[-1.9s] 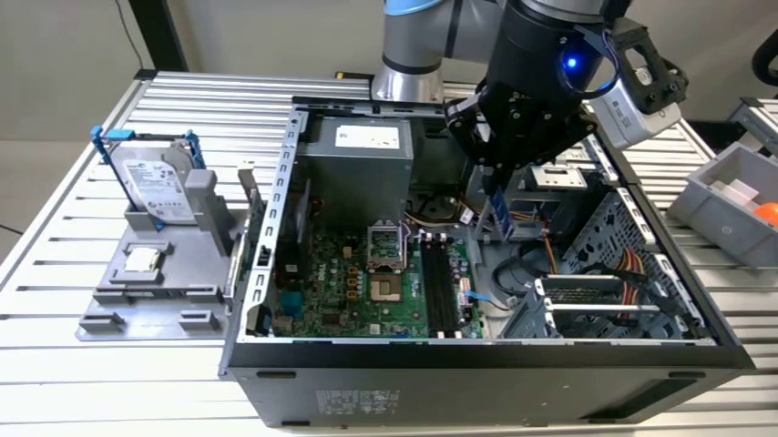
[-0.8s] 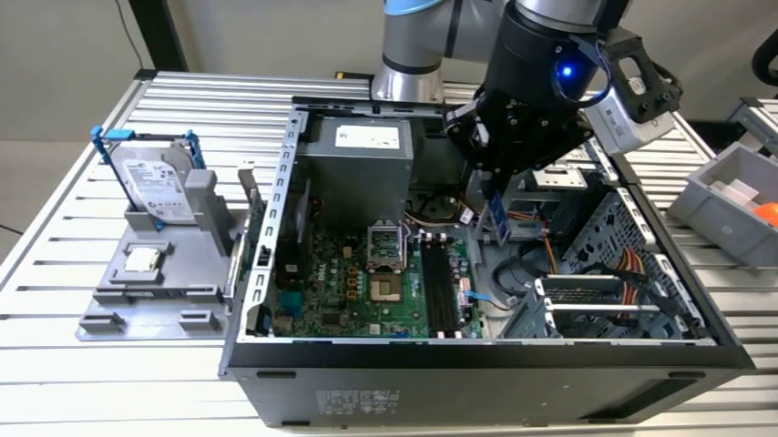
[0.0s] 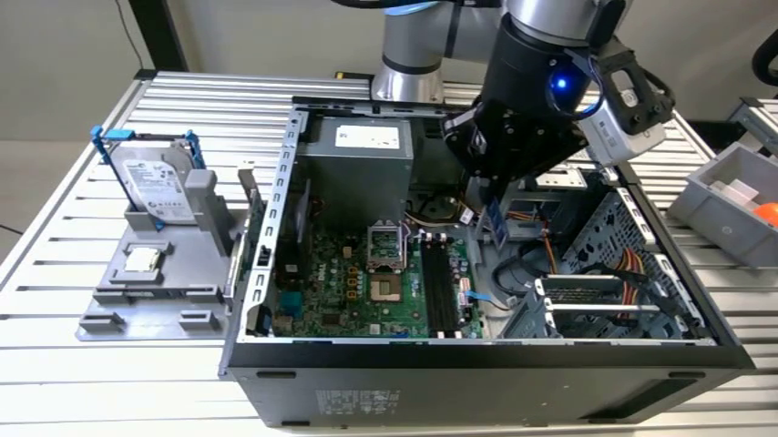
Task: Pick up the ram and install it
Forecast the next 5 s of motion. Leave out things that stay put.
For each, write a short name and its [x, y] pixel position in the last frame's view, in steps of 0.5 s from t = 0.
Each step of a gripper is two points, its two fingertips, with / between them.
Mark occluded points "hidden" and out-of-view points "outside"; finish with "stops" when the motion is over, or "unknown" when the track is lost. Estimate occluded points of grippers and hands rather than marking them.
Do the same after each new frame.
blue RAM stick: [495, 221] [493, 225] [492, 228] [490, 231] [489, 234] [488, 237] [488, 239] [487, 241] [485, 243] stops
gripper: [489, 200]/[489, 200] [487, 204]/[487, 204] [487, 208]/[487, 208] [485, 213]/[485, 213] [484, 216]/[484, 216] [483, 218]/[483, 218] [482, 220]/[482, 220] [481, 223]/[481, 223] [481, 225]/[481, 225] [479, 228]/[479, 228] [478, 232]/[478, 232]

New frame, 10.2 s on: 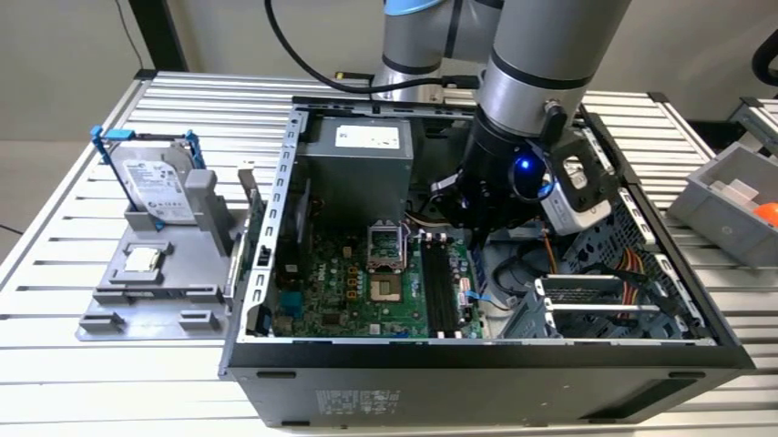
blue RAM stick: [477, 260] [474, 262] [471, 263] [468, 265] [466, 268] [464, 271] [461, 274] stops
gripper: [473, 244]/[473, 244] [471, 246]/[471, 246] [468, 248]/[468, 248] [466, 251]/[466, 251] [464, 255]/[464, 255] [462, 260]/[462, 260] [461, 263]/[461, 263] stops

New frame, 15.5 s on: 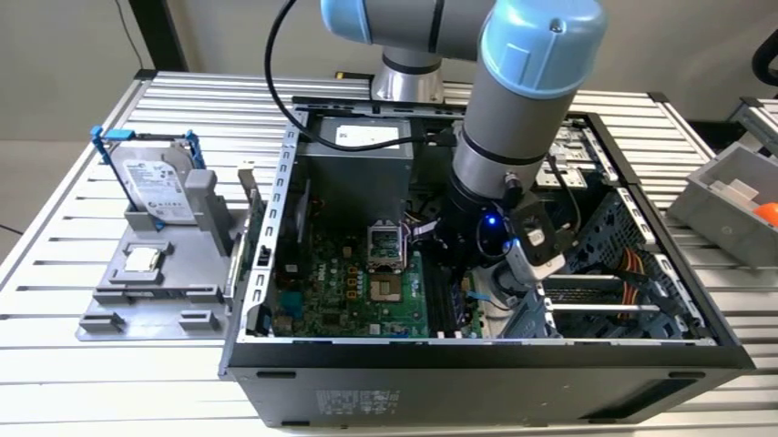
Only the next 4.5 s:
gripper: [453, 279]/[453, 279] [453, 279]/[453, 279] [453, 279]/[453, 279] [452, 279]/[452, 279] [452, 281]/[452, 281] [452, 281]/[452, 281] [487, 276]/[421, 275] [489, 270]/[422, 268] [491, 266]/[423, 264] [455, 271]/[455, 271]

